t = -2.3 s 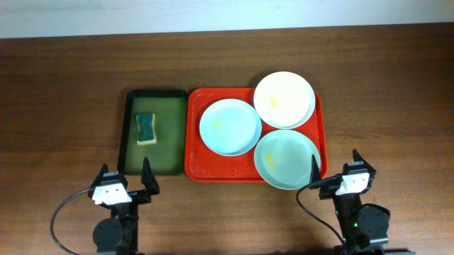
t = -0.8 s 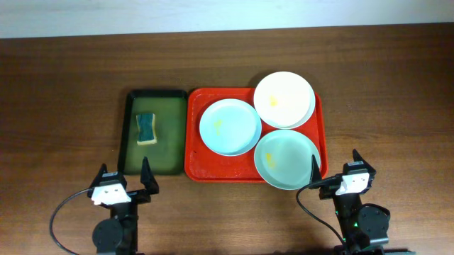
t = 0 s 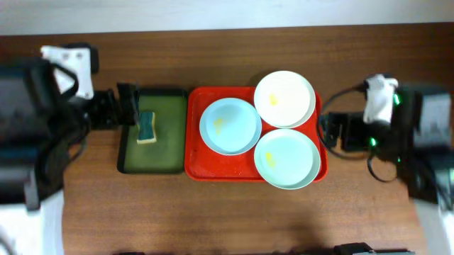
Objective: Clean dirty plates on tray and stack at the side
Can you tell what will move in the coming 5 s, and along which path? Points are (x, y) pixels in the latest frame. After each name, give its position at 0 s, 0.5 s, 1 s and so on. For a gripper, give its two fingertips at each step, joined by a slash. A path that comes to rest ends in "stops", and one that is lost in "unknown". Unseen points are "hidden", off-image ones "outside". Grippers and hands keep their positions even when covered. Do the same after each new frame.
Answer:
robot's left gripper: (86, 90)/(134, 88) (122, 110)/(157, 102) (122, 113)/(158, 104) (122, 113)/(158, 104) (122, 113)/(158, 104) (122, 113)/(158, 104) (125, 101)/(160, 93) (139, 116)/(148, 114) (141, 124)/(149, 123) (141, 124)/(150, 123) (143, 128)/(152, 126)
robot's right gripper: (319, 118)/(361, 116) (267, 122)/(285, 122) (261, 123)/(270, 123) (256, 125)/(261, 125) (258, 127)/(263, 127) (260, 131)/(262, 131) (257, 129)/(257, 129) stops

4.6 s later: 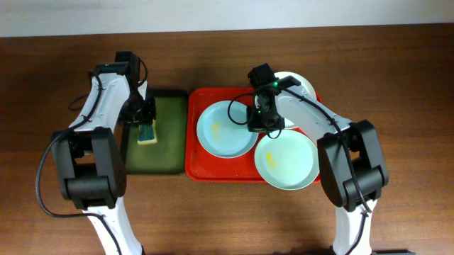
green and yellow sponge: (146, 129) (146, 129) (145, 105) (145, 95) (145, 95) (148, 101) (176, 112) (203, 123) (203, 127) (207, 118) (198, 121)
robot's left gripper: (141, 124)/(151, 123) (144, 129)/(153, 128) (138, 94)/(138, 94) (142, 94)/(142, 94) (142, 95)/(142, 95) (143, 95)/(143, 95) (157, 102)/(157, 102) (206, 125)/(206, 125) (204, 127)/(204, 127) (208, 114)/(208, 114) (223, 124)/(223, 124)
robot's right gripper: (257, 129)/(257, 129) (257, 129)/(257, 129) (255, 129)/(260, 129) (256, 130)/(258, 130) (255, 129)/(258, 129) (254, 133)/(254, 133) stops

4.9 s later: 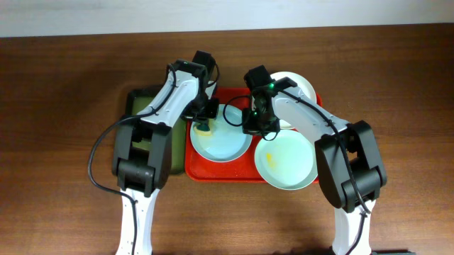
light blue plate: (221, 133) (222, 134) (222, 135) (222, 135) (222, 135) (226, 118) (148, 95) (133, 52) (134, 52) (154, 99) (302, 90)
green and yellow sponge: (203, 122) (180, 118) (157, 114) (147, 124) (145, 143) stops
robot's left gripper: (210, 120)/(210, 120) (205, 127)/(205, 127) (207, 120)/(207, 120) (146, 145)/(151, 143) (88, 85)/(130, 72) stops
robot's right gripper: (251, 133)/(251, 133) (251, 132)/(251, 132) (248, 131)/(252, 132) (245, 132)/(254, 132) (248, 133)/(254, 133) (256, 115)/(257, 115) (179, 83)/(179, 83) (166, 37)/(166, 37) (166, 37)/(166, 37) (180, 82)/(181, 82) (307, 62)/(307, 62)

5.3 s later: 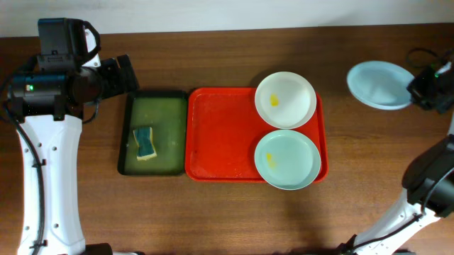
light blue plate: (381, 85) (367, 110) (357, 121) stops
pale green plate: (287, 159) (287, 159) (287, 159) (284, 159) (257, 154) (219, 146) (223, 145) (237, 141) (242, 139) (238, 140) (235, 140)
green and yellow sponge: (145, 143) (145, 143) (145, 143) (145, 143) (145, 143) (145, 143) (145, 143) (145, 143) (145, 140) (145, 135) (145, 131)
robot's left gripper: (88, 86)/(129, 73) (88, 86)/(129, 73) (88, 86)/(129, 73) (88, 86)/(129, 73) (88, 86)/(129, 73) (88, 86)/(129, 73) (88, 86)/(129, 73) (88, 86)/(129, 73) (92, 92)/(133, 79) (132, 137)/(153, 132) (147, 145)/(147, 145)
robot's right gripper: (411, 98)/(411, 98) (386, 134)/(386, 134) (348, 136)/(362, 143) (312, 155)/(321, 154) (289, 156)/(289, 156) (247, 150)/(253, 152) (254, 126)/(261, 126) (268, 138)/(268, 138) (268, 142)/(271, 142) (255, 137)/(266, 137) (255, 137)/(266, 137)

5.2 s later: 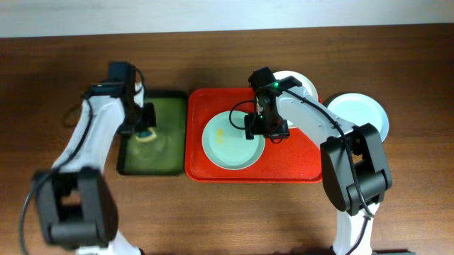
green and yellow sponge: (145, 128) (143, 118) (141, 108) (140, 101) (145, 106) (154, 116) (158, 117) (197, 125) (207, 129) stops
robot's left gripper: (147, 128)/(147, 128) (136, 99)/(136, 99) (137, 102)/(137, 102) (137, 103)/(137, 103) (144, 105)/(144, 105) (156, 117)/(156, 117) (154, 118)/(154, 118) (202, 124)/(202, 124) (211, 127)/(211, 127) (229, 138)/(229, 138) (216, 133)/(216, 133)
robot's right gripper: (249, 138)/(272, 137) (246, 138)/(276, 137) (246, 138)/(276, 137) (240, 129)/(270, 129) (240, 129)/(270, 129) (261, 138)/(266, 139) (260, 145)/(265, 146) (258, 144)/(258, 144) stops

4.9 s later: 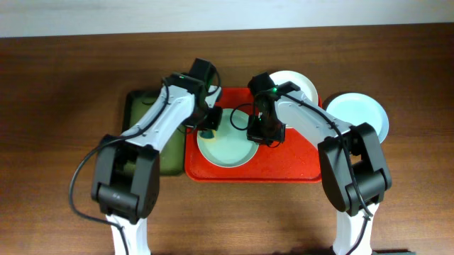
pale green plate: (228, 137) (229, 137) (229, 137) (228, 137) (219, 132) (210, 126) (197, 121) (170, 118) (172, 117) (224, 113) (367, 94)
green and yellow sponge: (207, 127) (223, 132) (198, 129) (153, 126) (154, 130) (156, 134) (157, 137) hidden hidden (157, 137) (157, 137)
robot's left gripper: (212, 125)/(212, 125) (231, 133)/(231, 133) (234, 136)/(234, 136) (154, 123)/(154, 123) (99, 73)/(137, 64) (93, 74)/(132, 64) stops
robot's right gripper: (258, 143)/(258, 143) (259, 143)/(259, 143) (259, 143)/(259, 143) (258, 142)/(260, 143) (256, 142)/(261, 143) (262, 145)/(262, 145) (213, 116)/(214, 116) (179, 119)/(179, 119) (174, 113)/(174, 113) (251, 92)/(251, 92) (396, 129)/(396, 129)

